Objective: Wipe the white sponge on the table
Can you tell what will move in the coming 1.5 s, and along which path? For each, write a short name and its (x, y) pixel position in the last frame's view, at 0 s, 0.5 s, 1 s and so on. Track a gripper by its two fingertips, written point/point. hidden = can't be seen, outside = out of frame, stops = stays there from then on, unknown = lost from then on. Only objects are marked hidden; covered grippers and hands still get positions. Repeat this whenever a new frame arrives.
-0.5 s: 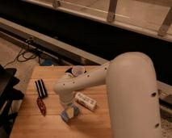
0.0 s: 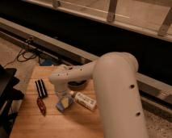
blue-grey sponge: (65, 104) (54, 111) (61, 119) (65, 114)
robot's right gripper: (63, 104)/(62, 102) (52, 111)/(51, 110) (55, 123)/(53, 121) (64, 115)/(63, 113)

